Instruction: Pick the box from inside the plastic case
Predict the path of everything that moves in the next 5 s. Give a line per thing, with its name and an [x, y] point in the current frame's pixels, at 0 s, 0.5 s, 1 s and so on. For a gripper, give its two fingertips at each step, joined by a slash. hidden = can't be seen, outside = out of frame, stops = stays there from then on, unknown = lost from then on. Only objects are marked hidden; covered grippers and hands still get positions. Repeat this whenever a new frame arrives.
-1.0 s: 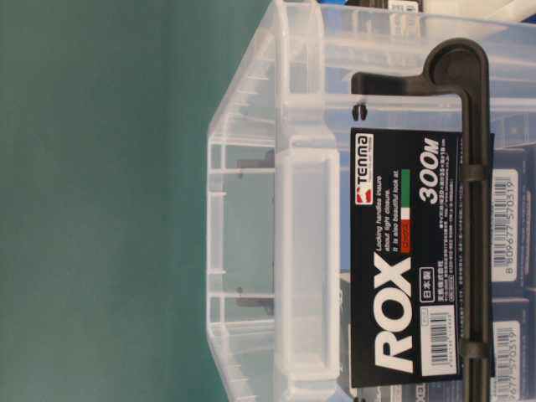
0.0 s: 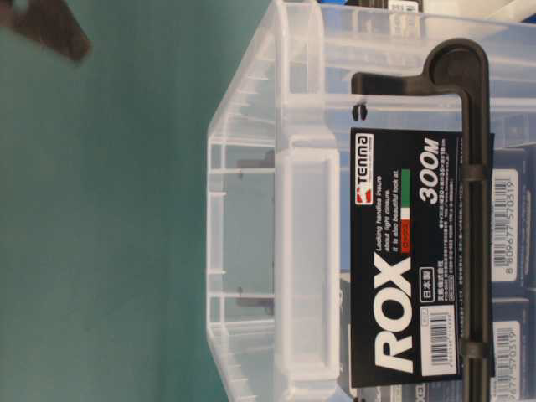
small black cardboard box: [395, 332] [395, 332] [395, 332] [395, 332] [395, 332] [397, 329] [322, 315] [158, 224] [39, 29] hidden hidden
black robot gripper: [85, 55]/[88, 48] [147, 169]/[149, 162] [209, 283]/[210, 276] [298, 340]/[276, 318] [359, 358]/[331, 331] [388, 351]/[360, 326] [313, 326]/[303, 309] [143, 228]/[153, 216] [20, 21]/[37, 18] outside outside

